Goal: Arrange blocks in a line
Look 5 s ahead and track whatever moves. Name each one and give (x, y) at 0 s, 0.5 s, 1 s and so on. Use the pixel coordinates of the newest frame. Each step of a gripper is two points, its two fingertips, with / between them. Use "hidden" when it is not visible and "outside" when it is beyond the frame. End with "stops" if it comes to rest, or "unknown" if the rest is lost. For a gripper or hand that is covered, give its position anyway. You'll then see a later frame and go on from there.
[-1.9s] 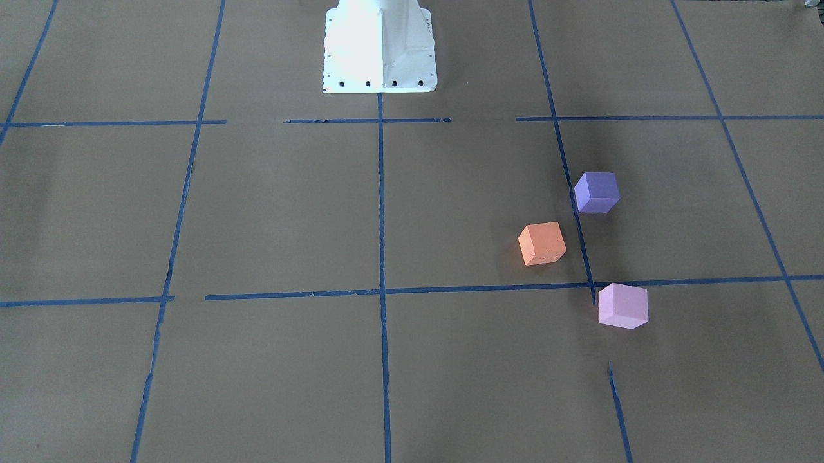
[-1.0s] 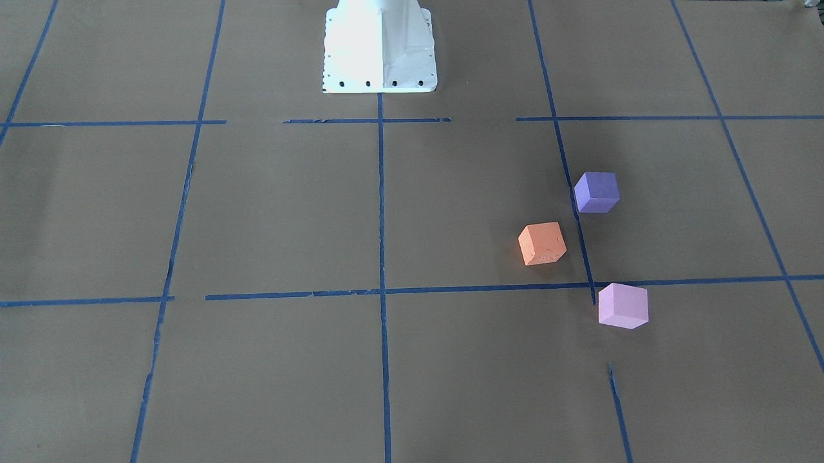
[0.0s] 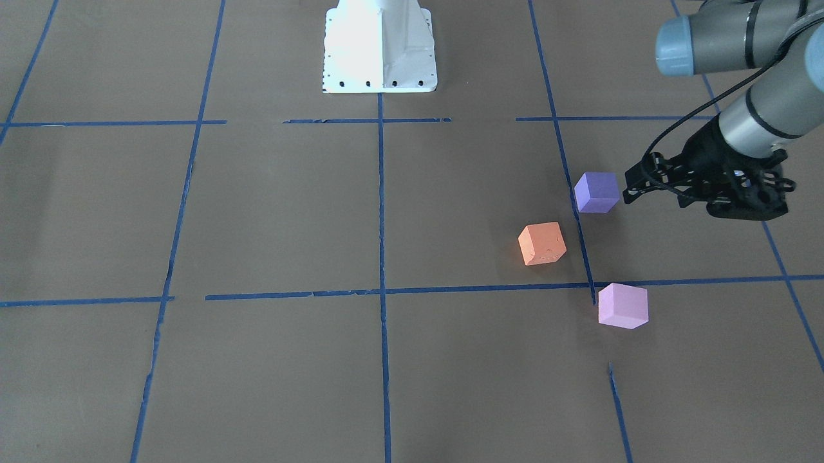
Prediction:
orange block: (542, 243) (542, 243) (542, 243) (542, 243) (542, 243) (542, 243) (542, 243) (544, 245) (565, 231) (609, 227) (654, 228)
robot's left gripper: (678, 202)/(628, 198) (592, 211)/(548, 206) (574, 217)/(531, 214) (568, 226)/(525, 225) (567, 233)/(524, 234) (566, 241)/(524, 243) (563, 243)/(521, 245) (557, 248)/(529, 249) (581, 236)/(554, 237) (638, 218)/(608, 217) (673, 230)/(643, 227)

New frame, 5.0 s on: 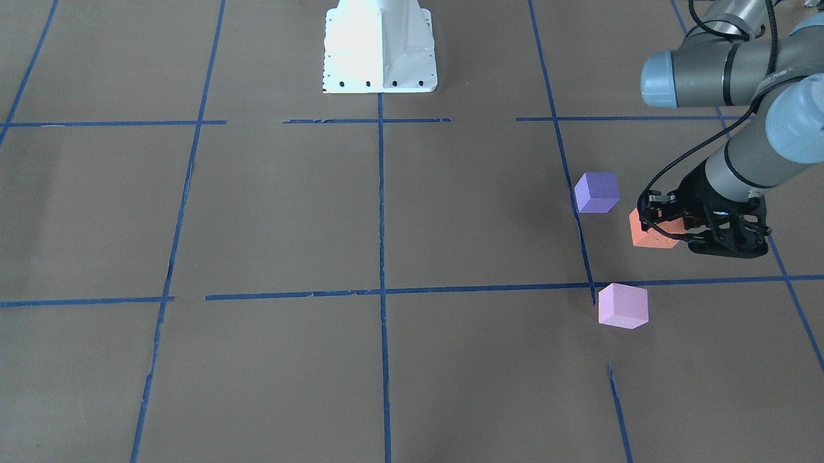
orange block: (655, 228) (638, 234) (622, 239) (620, 241) (618, 242) (617, 243) stops
robot's left gripper: (673, 228)/(643, 225) (658, 240)/(631, 238) (636, 243)/(611, 241) (632, 244)/(607, 242) (632, 246)/(608, 245) (630, 247)/(605, 246) (628, 247)/(604, 246) (637, 248)/(599, 246) (642, 248)/(598, 246) (689, 246)/(641, 243) outside/(767, 218)

